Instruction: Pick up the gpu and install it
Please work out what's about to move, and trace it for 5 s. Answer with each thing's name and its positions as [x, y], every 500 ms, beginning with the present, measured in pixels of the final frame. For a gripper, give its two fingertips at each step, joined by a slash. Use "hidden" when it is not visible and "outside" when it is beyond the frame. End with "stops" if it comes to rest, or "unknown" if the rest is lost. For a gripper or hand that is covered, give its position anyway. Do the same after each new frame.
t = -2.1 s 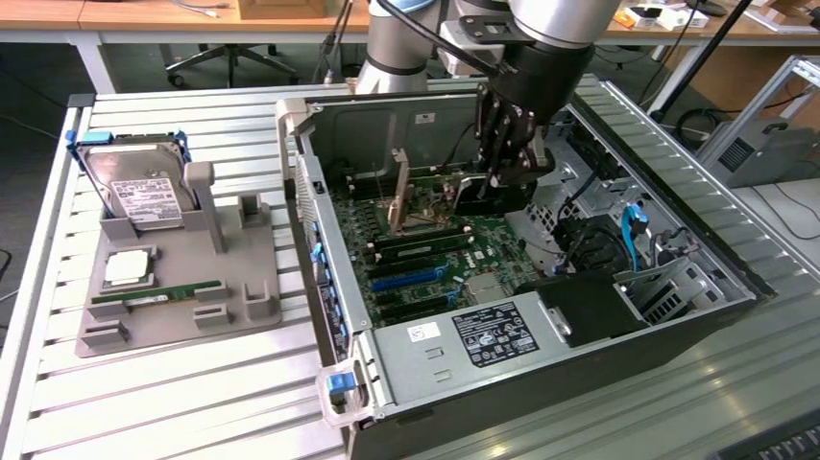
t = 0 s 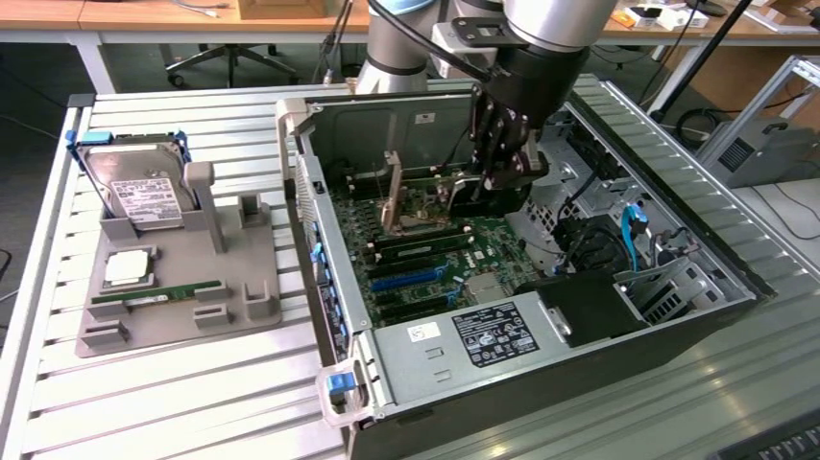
graphics card: [455, 202] [452, 205] [449, 208] [446, 210] [444, 213] [442, 216] [443, 219] [444, 221] [444, 223] [440, 229] [437, 232]
gripper: [478, 183]/[483, 194] [475, 183]/[480, 195] [471, 188]/[476, 199] [467, 193]/[472, 205] [465, 196]/[469, 208] [464, 198]/[468, 209] [466, 202]/[470, 213] [468, 205]/[472, 217] [467, 207]/[472, 219] [463, 214]/[468, 226] [461, 217]/[466, 229]

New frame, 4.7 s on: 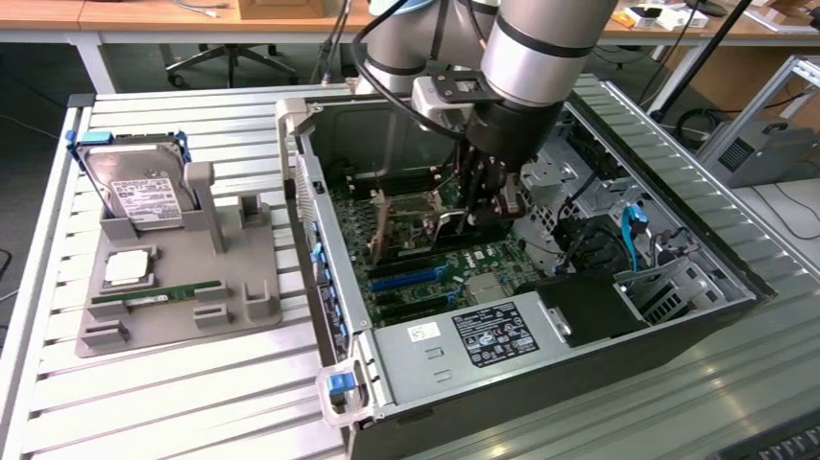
graphics card: [438, 231] [436, 233] [435, 233] [434, 234] [433, 238] [433, 240] [432, 241] [431, 242] stops
gripper: [462, 216]/[467, 228] [461, 217]/[466, 229] [460, 217]/[464, 229] [459, 221]/[463, 232] [458, 223]/[462, 235] [459, 226]/[463, 237] [457, 226]/[461, 238] stops

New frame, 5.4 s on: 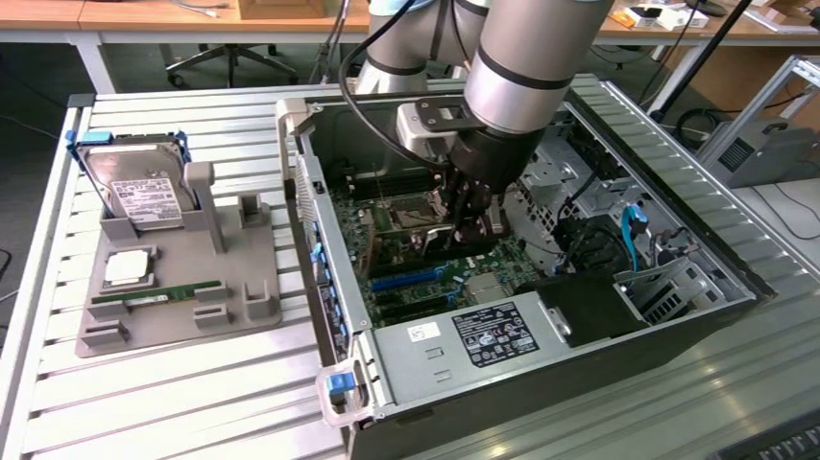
graphics card: [425, 247] [424, 248] [422, 249] [420, 250] [420, 251] [418, 252] [416, 253] [414, 254] [413, 256] stops
gripper: [450, 230]/[454, 242] [447, 232]/[451, 244] [444, 236]/[449, 247] [442, 236]/[447, 248] [441, 237]/[445, 249] [441, 238]/[445, 250] [440, 238]/[444, 250] [436, 239]/[441, 251] [434, 243]/[438, 255] stops

